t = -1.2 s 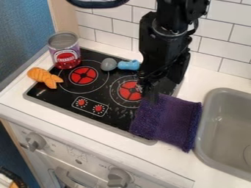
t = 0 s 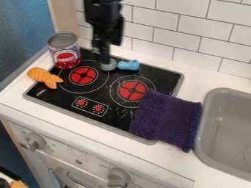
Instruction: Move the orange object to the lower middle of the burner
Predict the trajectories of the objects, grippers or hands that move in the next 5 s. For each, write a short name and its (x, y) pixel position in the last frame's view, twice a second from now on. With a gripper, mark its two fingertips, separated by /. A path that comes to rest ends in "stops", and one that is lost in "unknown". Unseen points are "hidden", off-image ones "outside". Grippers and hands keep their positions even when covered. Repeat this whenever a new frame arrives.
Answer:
orange toy shrimp: (45, 77) (45, 77) (45, 77) (45, 77) (46, 77) (47, 77) (48, 74) (50, 62) (66, 55) (91, 69) (116, 84)
black robot gripper: (105, 64)/(114, 47) (56, 69)/(66, 51) (22, 76)/(33, 57) (32, 81)/(44, 61) (35, 88)/(48, 68) (38, 89)/(48, 72) (40, 83)/(48, 69) (43, 71)/(51, 58) (59, 62)/(70, 52) (83, 74)/(99, 70) (108, 86)/(127, 87)

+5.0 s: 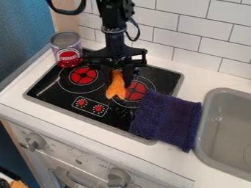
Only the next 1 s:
orange toy shrimp: (116, 84) (111, 90) (110, 96)
black robot gripper: (108, 86)/(127, 87) (103, 92)/(121, 93) (99, 92)/(122, 93)

